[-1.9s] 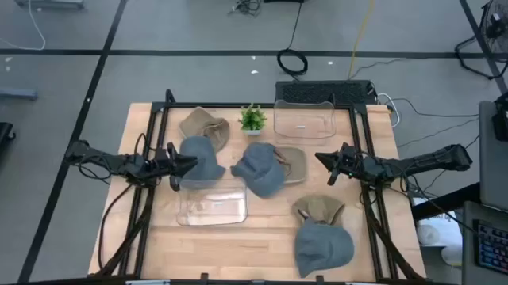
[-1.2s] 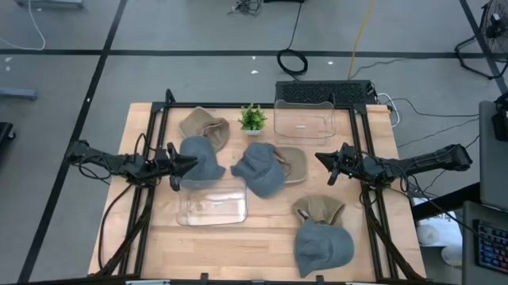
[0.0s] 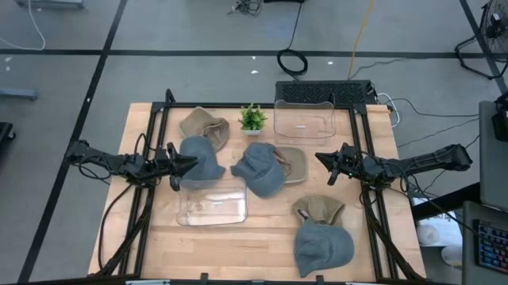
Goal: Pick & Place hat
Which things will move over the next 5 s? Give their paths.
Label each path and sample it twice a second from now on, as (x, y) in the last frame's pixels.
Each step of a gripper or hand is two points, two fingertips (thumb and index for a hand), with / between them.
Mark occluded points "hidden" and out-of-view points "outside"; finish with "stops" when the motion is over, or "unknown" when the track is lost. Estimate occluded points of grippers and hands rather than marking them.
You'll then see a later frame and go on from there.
robot's left gripper: (197, 159)/(197, 163) (197, 159)/(197, 163) (196, 155)/(196, 159) (196, 156)/(196, 159) (196, 159)/(196, 168) (182, 137)/(187, 151) (173, 112)/(180, 127) (174, 97)/(183, 114) (180, 76)/(190, 92) (188, 58)/(193, 73) (189, 38)/(194, 52)

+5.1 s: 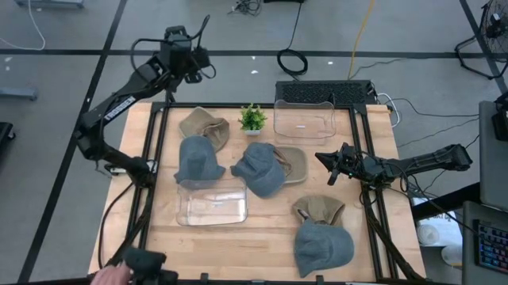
tan baseball cap: (205, 129) (205, 129) (205, 129) (205, 129) (205, 129) (205, 127) (206, 124) (206, 120) (208, 105) (211, 84) (214, 63)
hand on the left: (131, 276)/(125, 264) (147, 276)/(141, 251) (161, 271)/(154, 256) (163, 273)/(167, 251) (167, 271)/(174, 250) (169, 272)/(170, 256) (165, 274)/(165, 260) (160, 276)/(159, 263) outside outside outside
hand on the right: outside (147, 283)/(129, 281) (159, 283)/(144, 276) (181, 273)/(171, 268) (199, 255)/(191, 250) (204, 249)/(196, 247) (195, 256)/(188, 252) (187, 262)/(180, 257) outside outside outside
robot's left gripper: (190, 37)/(195, 50) (197, 51)/(200, 64) (202, 75)/(203, 86) (209, 89)/(209, 102) (210, 103)/(209, 116) (210, 112)/(208, 124) (207, 117)/(207, 118) (206, 109)/(206, 110) (198, 95)/(198, 95) (193, 76)/(194, 76) (184, 56)/(185, 57)

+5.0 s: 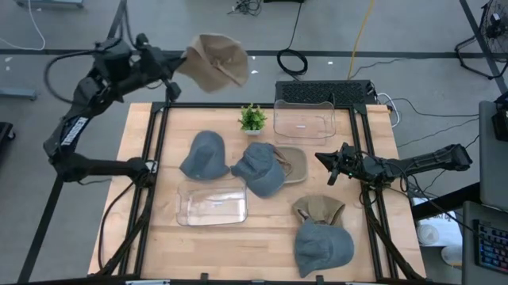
tan baseball cap: (214, 63) (194, 57) (203, 54) (253, 67) (280, 75) (285, 79) (284, 91) (284, 105) (281, 130) (275, 149) (270, 156)
robot's left gripper: (184, 56)/(185, 57) (168, 57)/(168, 57) (169, 57)/(169, 57) (226, 70)/(226, 71) (249, 78)/(250, 78) (250, 81)/(251, 81) (247, 78)/(247, 79) (251, 89)/(251, 89) (254, 123)/(254, 123) (249, 141)/(249, 141) (246, 147)/(246, 147)
robot's right gripper: (315, 156)/(315, 156) (315, 156)/(315, 156) (315, 156)/(315, 156) (315, 156)/(315, 156) (316, 155)/(316, 155) (320, 160)/(320, 159) (344, 126)/(344, 126) (346, 111)/(348, 107) (328, 120)/(334, 97) (314, 147)/(315, 121) (303, 158)/(302, 134)

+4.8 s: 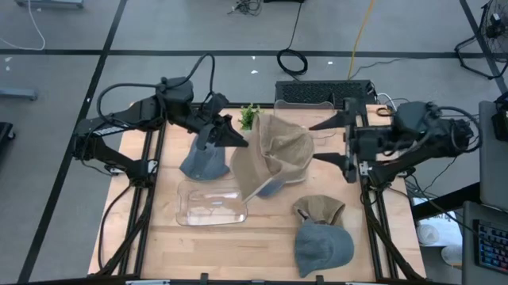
tan baseball cap: (271, 154) (268, 158) (268, 158) (302, 148) (298, 135) (294, 124) (294, 111) (306, 93) (322, 105) (326, 112) (326, 118)
robot's left gripper: (247, 144)/(247, 145) (246, 148)/(246, 148) (246, 144)/(246, 145) (247, 122)/(245, 125) (244, 111)/(242, 113) (237, 109)/(233, 112) (224, 99)/(219, 102) (219, 90)/(215, 94) (215, 96)/(210, 100) stops
robot's right gripper: (309, 155)/(308, 131) (295, 157)/(294, 146) (295, 147)/(295, 146) (312, 136)/(312, 136) (313, 119)/(313, 119) (304, 113)/(304, 113) (306, 91)/(306, 91) (322, 76)/(322, 76) (321, 84)/(321, 84) (319, 99)/(319, 99) (327, 101)/(327, 101)

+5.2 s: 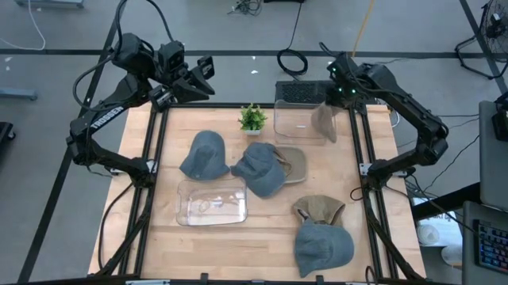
robot's right gripper: (326, 103)/(326, 103) (328, 104)/(328, 104) (332, 114)/(332, 114) (328, 113)/(337, 110) (325, 98)/(340, 92) (316, 110)/(325, 102) (321, 129)/(321, 118) (320, 163)/(321, 146) (320, 186)/(320, 168) (321, 196)/(320, 179) (318, 199)/(316, 183)

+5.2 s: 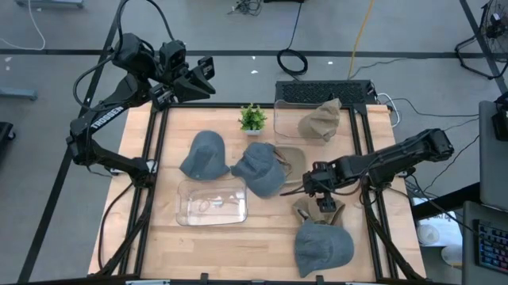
tan baseball cap: (318, 215) (318, 215) (318, 215) (318, 215) (322, 208) (322, 197) (321, 188) (320, 173) (317, 163) (307, 158) (298, 155)
blue-gray baseball cap: (322, 247) (322, 247) (322, 247) (322, 247) (323, 239) (322, 228) stops
robot's right gripper: (316, 201)/(314, 185) (314, 205)/(311, 190) (313, 207)/(312, 198) (312, 204)/(312, 203) (321, 195)/(321, 193) (323, 188)/(323, 187) (322, 175)/(322, 174) (322, 165)/(322, 164) (322, 152)/(322, 150) (318, 135)/(318, 134) (315, 122)/(315, 120)

